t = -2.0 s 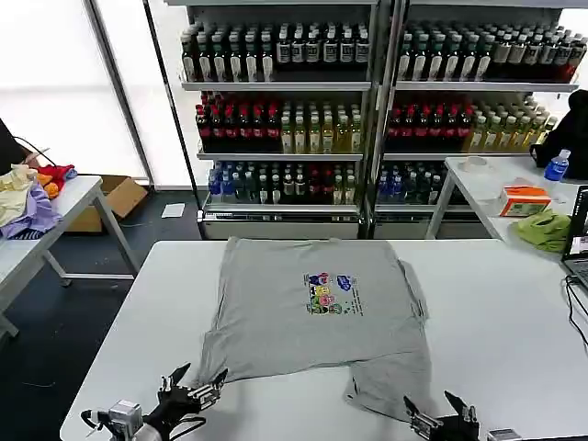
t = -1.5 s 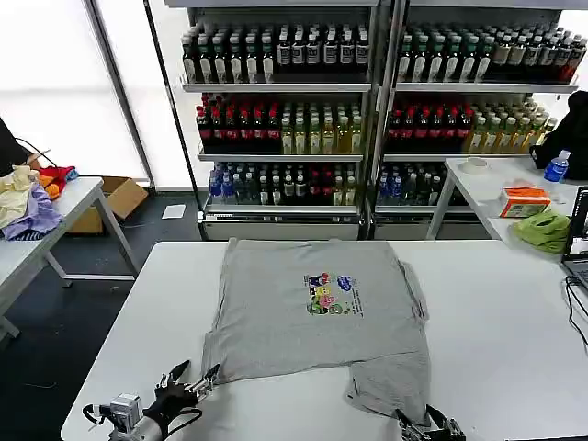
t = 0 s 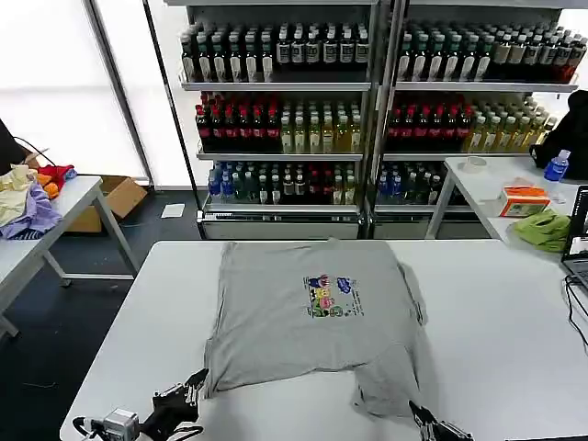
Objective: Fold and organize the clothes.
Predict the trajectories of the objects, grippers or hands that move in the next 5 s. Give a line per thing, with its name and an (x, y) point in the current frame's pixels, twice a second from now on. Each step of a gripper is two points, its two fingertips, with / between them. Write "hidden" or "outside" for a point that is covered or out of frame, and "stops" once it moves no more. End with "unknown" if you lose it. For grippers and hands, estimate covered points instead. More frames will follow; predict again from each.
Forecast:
gray printed shirt: (318, 319) (318, 321) (318, 321) (318, 322) (316, 325) (316, 322) (315, 317) (314, 306) (313, 298) stops
robot's left gripper: (208, 373)/(208, 373) (190, 377)/(223, 384) (210, 385)/(212, 385) (213, 385)/(214, 385) (209, 387)/(210, 387) (203, 388)/(203, 388) (205, 348)/(206, 349) (219, 318)/(219, 318) (200, 300)/(228, 309) (188, 310)/(217, 318) (213, 330)/(213, 330)
robot's right gripper: (409, 404)/(409, 404) (411, 406)/(411, 406) (412, 406)/(412, 406) (412, 408)/(412, 408) (413, 410)/(413, 410) (411, 421)/(411, 421) (411, 356)/(411, 356) (412, 308)/(412, 308) (373, 297)/(403, 292) (385, 311)/(416, 306) (403, 333)/(403, 333)

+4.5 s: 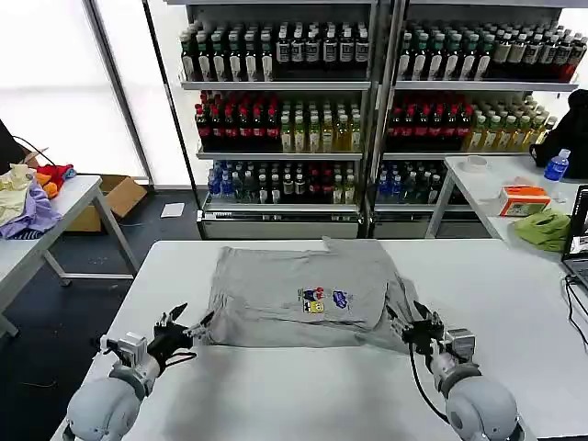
gray printed shirt: (313, 298) (313, 298) (311, 302) (309, 307) (304, 332) (301, 342) (299, 346) stops
robot's left gripper: (188, 310)/(217, 318) (213, 330)/(213, 330) (214, 333)/(214, 333) (205, 342)/(205, 342) (186, 380)/(186, 380) (157, 387)/(192, 390) (155, 345)/(189, 347) (171, 306)/(200, 309) (181, 285)/(208, 288) (186, 286)/(212, 290) (204, 293)/(204, 293)
robot's right gripper: (385, 311)/(416, 306) (403, 333)/(403, 333) (399, 338)/(399, 338) (401, 345)/(401, 345) (410, 375)/(410, 375) (397, 369)/(432, 363) (393, 321)/(426, 312) (376, 277)/(403, 267) (355, 257)/(378, 249) (345, 263)/(363, 257) (348, 263)/(348, 263)

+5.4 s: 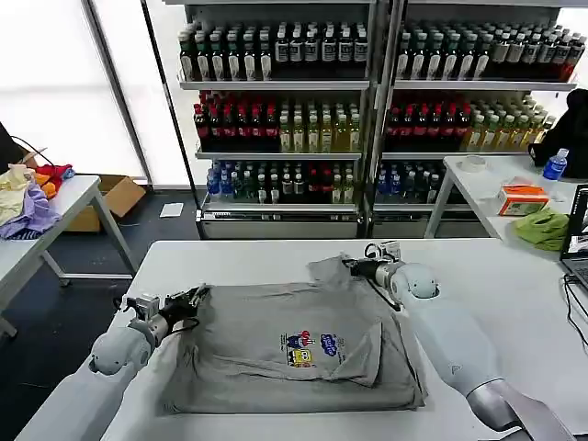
gray printed shirt: (297, 345) (295, 343) (294, 340) (293, 350) (294, 365) (295, 367) (297, 367) (298, 367) (298, 367) (287, 365) (240, 358)
robot's left gripper: (206, 292)/(206, 292) (202, 285)/(202, 285) (196, 280)/(196, 280) (188, 299)/(188, 299) (186, 338)/(186, 338) (163, 347)/(193, 359) (156, 345)/(189, 353) (164, 359)/(198, 360) (192, 367)/(193, 367) (191, 366)/(191, 366) (135, 341)/(136, 341)
robot's right gripper: (345, 265)/(345, 265) (351, 251)/(351, 251) (368, 249)/(368, 249) (382, 277)/(382, 277) (385, 316)/(385, 316) (380, 333)/(410, 329) (408, 312)/(441, 306) (422, 314)/(456, 307) stops

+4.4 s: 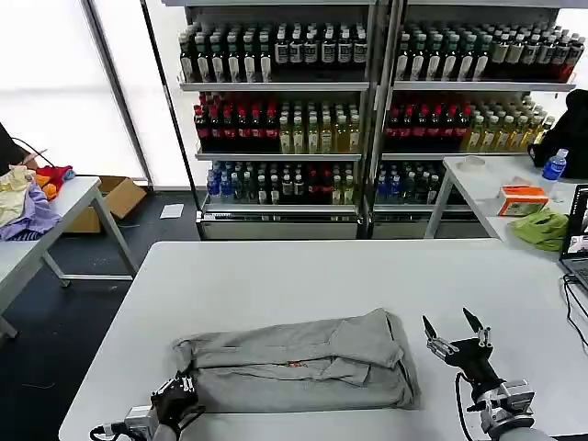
gray printed shirt: (295, 367) (256, 360) (175, 349) (186, 343) (213, 348) (218, 353) (218, 354) (218, 354) (218, 354) (197, 348) (161, 337)
robot's left gripper: (193, 368)/(194, 368) (153, 347)/(154, 346) (71, 315)/(71, 314) (111, 281)/(112, 281) (206, 306)/(207, 306) (234, 330)/(264, 337) (194, 314)/(224, 318) (158, 333)/(188, 332) (172, 342)/(174, 342) (176, 342)/(177, 342) (121, 316)/(122, 316)
robot's right gripper: (424, 314)/(458, 308) (423, 314)/(457, 307) (416, 312)/(450, 305) (418, 317)/(452, 310) (417, 319)/(451, 312) (416, 325)/(450, 318) (417, 326)/(451, 319) (409, 329)/(443, 322) (410, 331)/(444, 324) (412, 329)/(446, 322) (417, 328)/(451, 321)

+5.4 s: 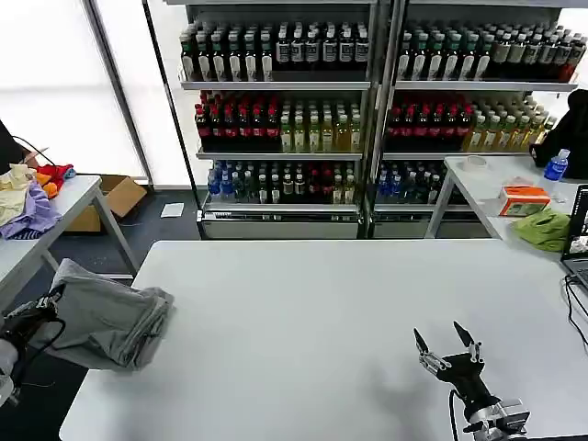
gray printed shirt: (104, 319) (127, 311) (213, 326) (242, 334) (242, 334) (242, 334) (274, 333) (320, 332) (332, 332) stops
robot's left gripper: (64, 291)/(65, 291) (112, 272)/(112, 272) (242, 305)/(266, 291) (271, 301)/(293, 287) (190, 274)/(217, 268) (155, 282)/(184, 277) (142, 282)/(172, 277) (143, 282)/(172, 276) (145, 282)/(174, 276) (154, 289)/(184, 284) (161, 289)/(190, 285)
robot's right gripper: (414, 327)/(448, 321) (423, 332)/(458, 327) (425, 339)/(461, 335) (388, 329)/(420, 327) (297, 334)/(319, 332) (277, 334)/(277, 334) (299, 335)/(299, 335) (347, 330)/(374, 324) (374, 297)/(403, 291) (326, 300)/(354, 292) (331, 299)/(359, 291)

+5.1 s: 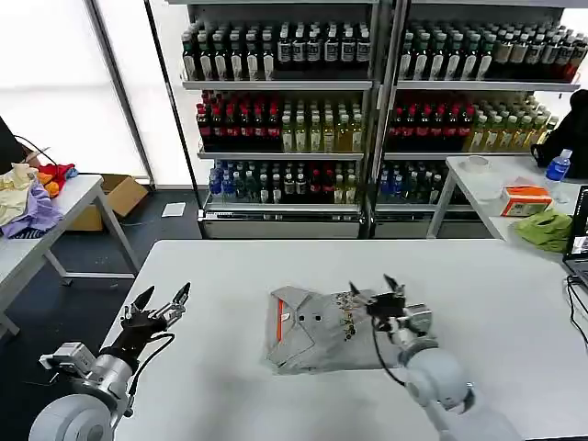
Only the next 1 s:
robot's left gripper: (159, 288)/(189, 285) (161, 293)/(191, 290) (157, 299)/(188, 297)
robot's right gripper: (341, 287)/(370, 280) (429, 271)/(461, 268) (433, 291)/(466, 287)

